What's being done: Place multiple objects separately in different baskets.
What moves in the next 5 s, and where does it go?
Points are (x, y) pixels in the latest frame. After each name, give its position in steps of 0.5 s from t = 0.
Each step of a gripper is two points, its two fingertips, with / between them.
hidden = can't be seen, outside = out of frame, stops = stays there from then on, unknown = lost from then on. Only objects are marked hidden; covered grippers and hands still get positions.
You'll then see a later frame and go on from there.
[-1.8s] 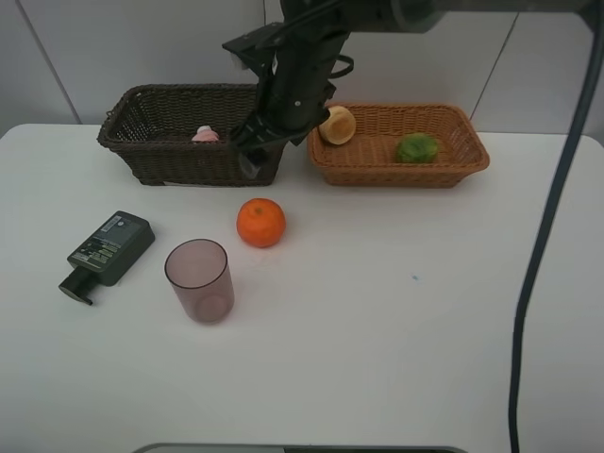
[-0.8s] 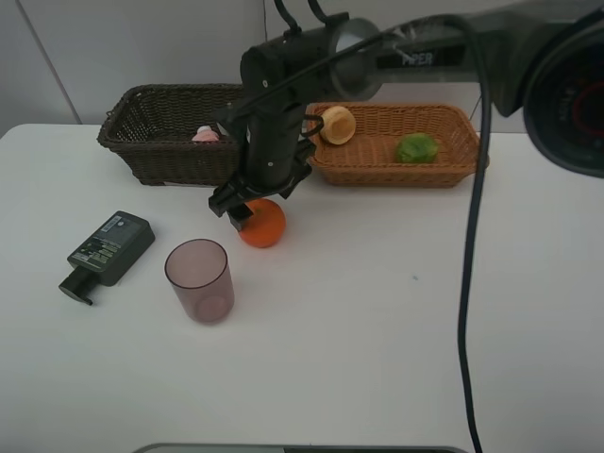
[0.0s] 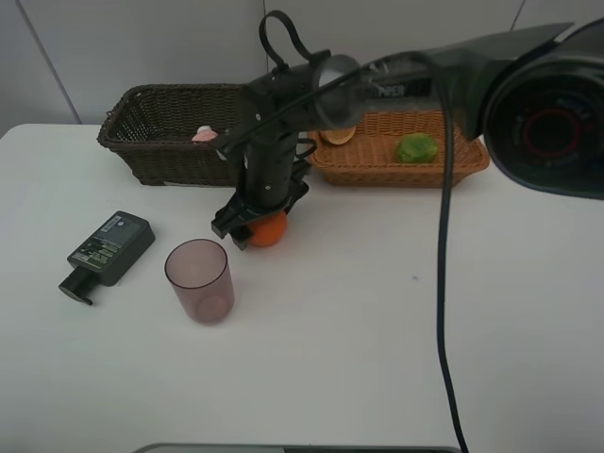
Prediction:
orange: (262, 223) (261, 222) (262, 212) (262, 202) (293, 180) (340, 154) (380, 133) (382, 116) (369, 135) (365, 142) (364, 143)
right gripper: (242, 248)/(285, 215) (243, 245)/(281, 216) (242, 234)/(282, 205) (240, 224)/(284, 194) (266, 198)/(318, 176) (310, 168)/(369, 156) (351, 144)/(407, 138) (356, 123)/(408, 123) (345, 139)/(394, 139) (342, 145)/(389, 145) (342, 145)/(389, 145)

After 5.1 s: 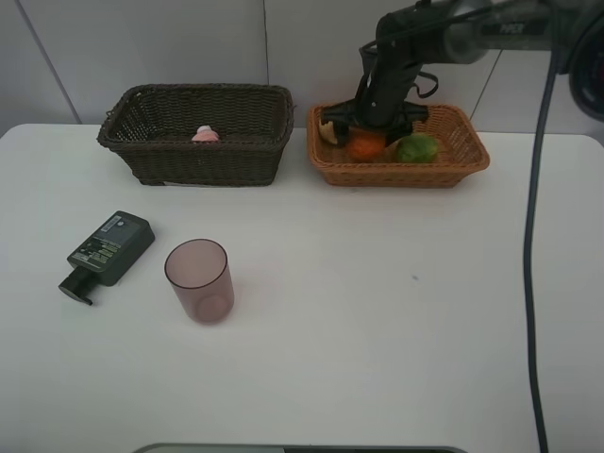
right gripper: (342, 145)/(389, 145) (340, 143)/(391, 142) (346, 107)/(404, 107) (390, 105)/(457, 105) outside outside outside outside outside outside outside

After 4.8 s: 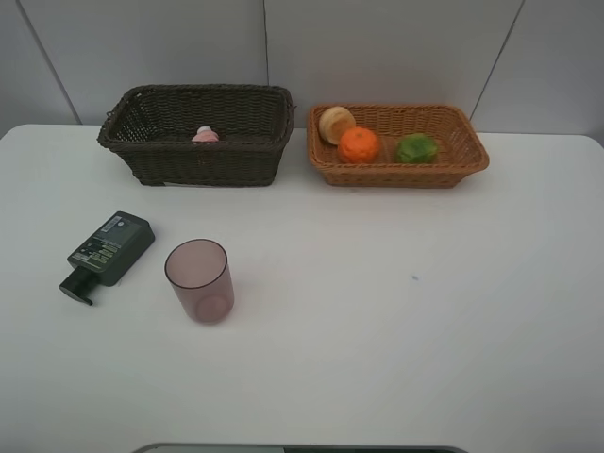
left gripper: outside outside outside outside outside outside outside (85, 237)/(11, 225) (106, 237)/(39, 225) (132, 236)/(73, 224) (142, 242)/(84, 230)

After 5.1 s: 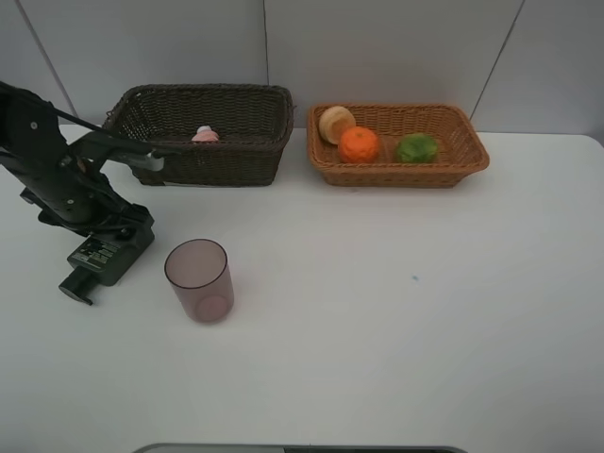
dark green pump bottle: (108, 254) (108, 254) (107, 256) (107, 257) (102, 238) (94, 163) (126, 88) (160, 93) (188, 106) (195, 114) (191, 124)
left gripper: (143, 243)/(86, 231) (144, 260)/(89, 243) (140, 259)/(92, 243) (140, 259)/(92, 243) (136, 240)/(87, 225) (134, 169)/(83, 149) (150, 104)/(124, 81) (178, 114)/(165, 89) (203, 130)/(199, 104) (210, 136)/(205, 111) (213, 137)/(210, 106)

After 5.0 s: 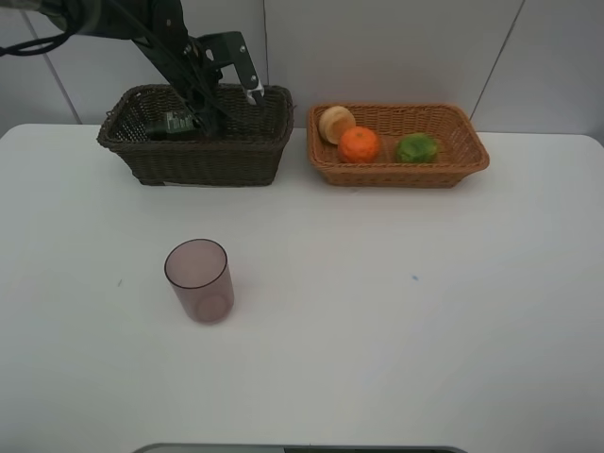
dark green pump bottle: (191, 124) (180, 130) stops
left gripper: (213, 137)/(210, 106) (213, 127)/(208, 97) (215, 130)/(187, 106) (228, 149)/(178, 125) (207, 201)/(150, 176) (186, 251)/(126, 226) (194, 260)/(136, 235) (200, 278)/(146, 254) (207, 282)/(156, 260) (190, 272)/(171, 265) (188, 271)/(173, 266)

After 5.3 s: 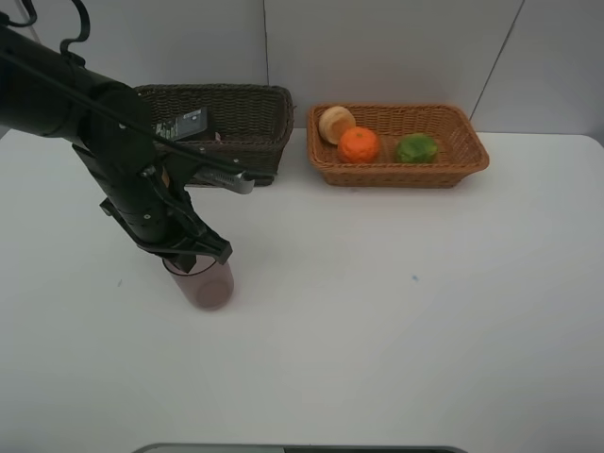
translucent pink cup: (199, 270) (197, 235) (211, 131) (212, 76) (230, 101) (236, 124) stops
left gripper: (188, 271)/(173, 266) (186, 235)/(170, 231) (194, 132)/(180, 128) (195, 78)/(183, 75) (219, 103)/(206, 100) (227, 124)/(212, 120) (232, 113)/(202, 109) (236, 102)/(192, 97) (199, 75)/(142, 68) outside outside

